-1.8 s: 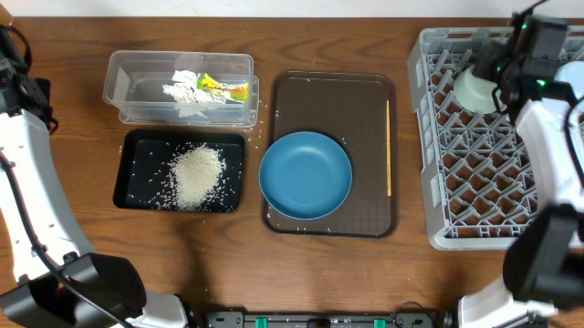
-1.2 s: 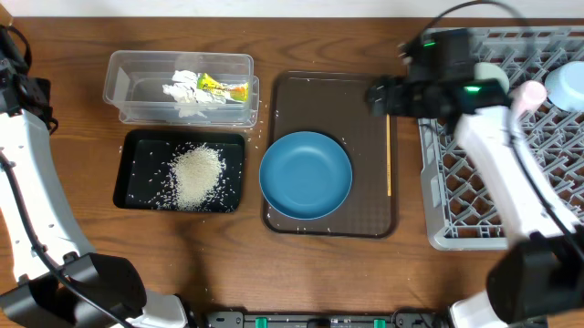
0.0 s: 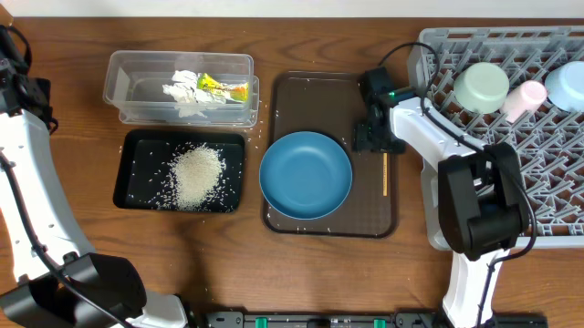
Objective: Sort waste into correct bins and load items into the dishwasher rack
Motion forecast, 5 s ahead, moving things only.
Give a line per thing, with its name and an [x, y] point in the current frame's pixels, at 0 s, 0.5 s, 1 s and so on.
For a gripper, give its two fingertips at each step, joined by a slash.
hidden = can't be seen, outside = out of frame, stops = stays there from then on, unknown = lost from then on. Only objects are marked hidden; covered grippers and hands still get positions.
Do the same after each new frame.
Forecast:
wooden chopstick: [385, 148] [372, 149] [437, 73] [455, 91] [456, 101] stops
right gripper: [356, 139]/[391, 139] [369, 138]/[377, 138] [433, 71]/[442, 71] [448, 89]/[453, 84] [433, 87]/[458, 84] [451, 84]/[482, 95] [455, 91]/[488, 107] [450, 102]/[483, 115] [444, 114]/[477, 123] [454, 114]/[477, 115] [463, 112]/[476, 107]

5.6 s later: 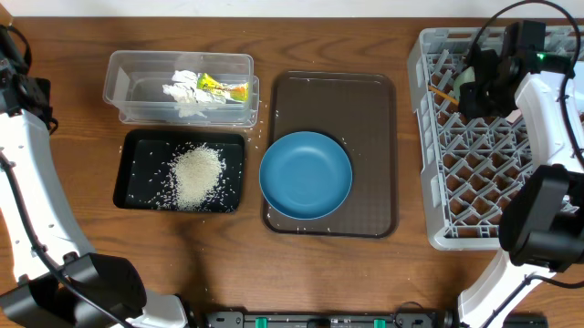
wooden chopstick: [456, 102] [456, 104] [456, 103] [456, 103] [461, 106] [469, 80] [464, 95] [446, 126] stops
grey dishwasher rack: [501, 138] [501, 138] [501, 138] [501, 138] [503, 143] [506, 149] stops
pale green cup: [481, 87] [481, 87] [481, 87] [481, 87] [485, 92] [489, 97] stops
pink cup: [524, 100] [524, 100] [524, 100] [524, 100] [528, 108] [532, 111] stops
light blue cup: [568, 87] [568, 87] [568, 87] [568, 87] [571, 93] hidden hidden hidden [573, 98] stops
right gripper: [464, 115]/[473, 106] [465, 115]/[473, 107] [465, 113]/[473, 107] [463, 117]/[470, 108] [464, 114]/[471, 108] [477, 95]/[484, 91] [471, 105]/[477, 100] [455, 112]/[483, 102] [374, 104]/[411, 99] [327, 134]/[358, 128] [292, 174]/[315, 164]

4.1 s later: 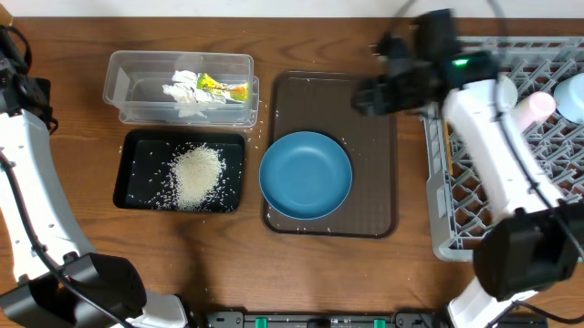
blue plate: [306, 175] [306, 175] [306, 175] [307, 173] [314, 158] [389, 113] [496, 82] [515, 102] [534, 123] [545, 141] [541, 169]
right gripper: [354, 102]/[392, 98] [320, 142]/[350, 135] [285, 182]/[307, 171] [267, 203]/[280, 193] [276, 182]/[283, 176] [356, 121]/[362, 120] [476, 77]/[480, 83] [508, 101]/[512, 107] [539, 125]/[544, 130] [556, 142]/[557, 148] [575, 138]/[575, 160]

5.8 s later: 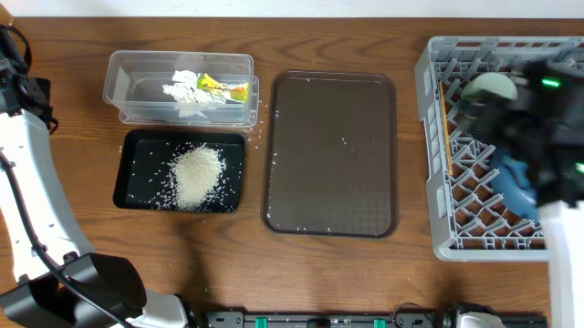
left gripper: [13, 100]/[44, 97] [13, 100]/[44, 97] [13, 100]/[44, 97] [13, 100]/[44, 97] [13, 100]/[44, 97] [13, 100]/[44, 97] [13, 100]/[44, 97] [13, 100]/[44, 97] [13, 100]/[44, 97] [13, 100]/[44, 97] [22, 117]/[62, 113]
right gripper: [460, 108]/[484, 128] [368, 124]/[408, 125] [352, 142]/[394, 142] [368, 162]/[412, 162] [393, 164]/[440, 165] [399, 158]/[448, 159] [415, 173]/[469, 165] [425, 182]/[476, 177] [430, 185]/[479, 184] stops

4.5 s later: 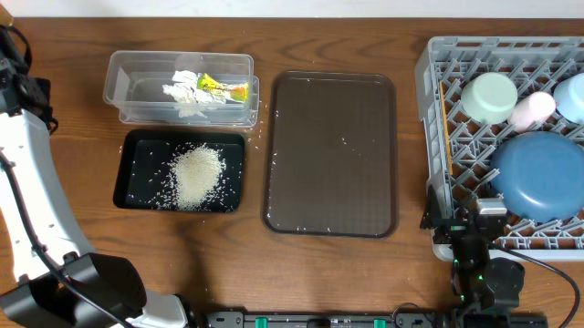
left gripper: [13, 100]/[44, 97] [22, 117]/[62, 113] [123, 144]/[164, 131] [143, 163]/[180, 137] [144, 189]/[182, 167] [146, 195]/[188, 175] [148, 195]/[196, 180] stops

